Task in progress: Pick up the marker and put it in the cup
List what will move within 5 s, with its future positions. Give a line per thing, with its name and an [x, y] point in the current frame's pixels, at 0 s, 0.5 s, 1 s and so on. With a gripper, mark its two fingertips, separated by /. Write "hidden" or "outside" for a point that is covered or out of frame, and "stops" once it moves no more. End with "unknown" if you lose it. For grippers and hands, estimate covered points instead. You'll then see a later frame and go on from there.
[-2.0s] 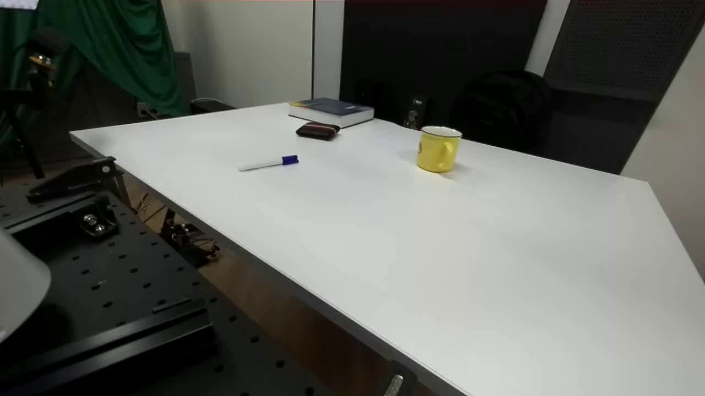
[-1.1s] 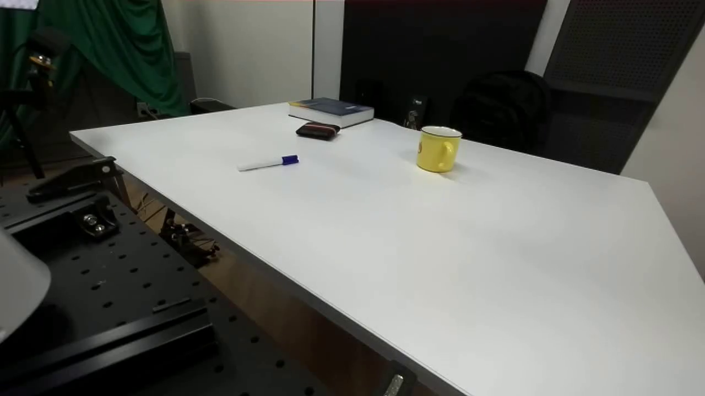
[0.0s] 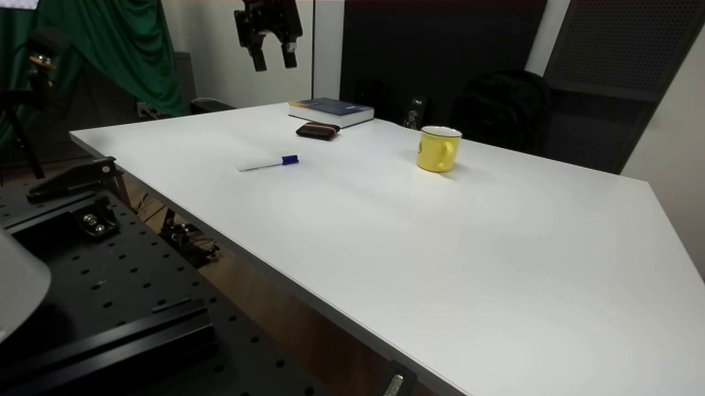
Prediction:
white marker with blue cap: [269, 164] [269, 164] [269, 164] [269, 164] [269, 164] [269, 164] [269, 164] [269, 164] [269, 164] [271, 162] [293, 142]
gripper: [291, 67]/[263, 70] [274, 106]/[253, 107] [267, 129]/[248, 127] [273, 129]/[252, 126] [294, 131]/[273, 126] [301, 133]/[283, 123] [302, 151]/[286, 140] [296, 163]/[284, 151] [297, 164]/[291, 157] [300, 164]/[297, 161] [322, 145]/[318, 144]

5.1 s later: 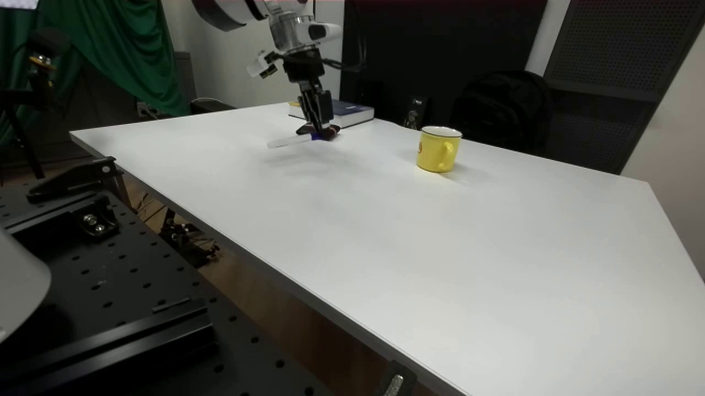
white marker with blue cap: [296, 140] [327, 98] [357, 67] [387, 53] [422, 43] [455, 40] [469, 53] [476, 79] [463, 104] [449, 122] [447, 142]
gripper: [326, 139]/[322, 138] [355, 81]/[350, 83] [383, 39]/[378, 44] [411, 29]/[406, 34] [448, 18]/[443, 22] [482, 5]/[477, 10] [494, 19]/[490, 22] [499, 48]/[496, 49] [484, 76]/[481, 76] [466, 97]/[463, 97] [459, 95]/[455, 97]

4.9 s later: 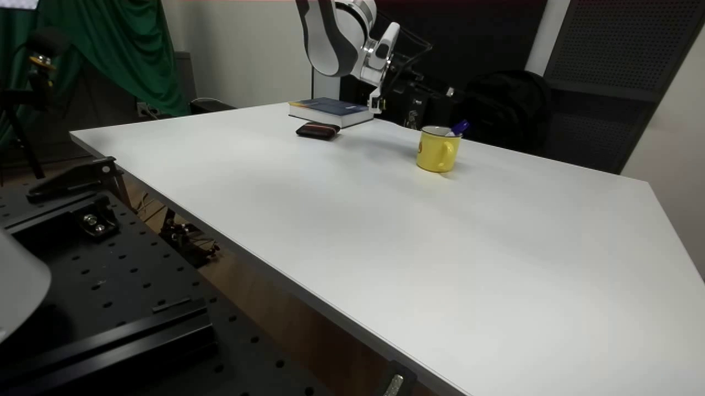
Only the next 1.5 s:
gripper: [460, 98]/[456, 99] [437, 71]/[429, 77] [396, 44]/[382, 53] [362, 43]/[342, 48]

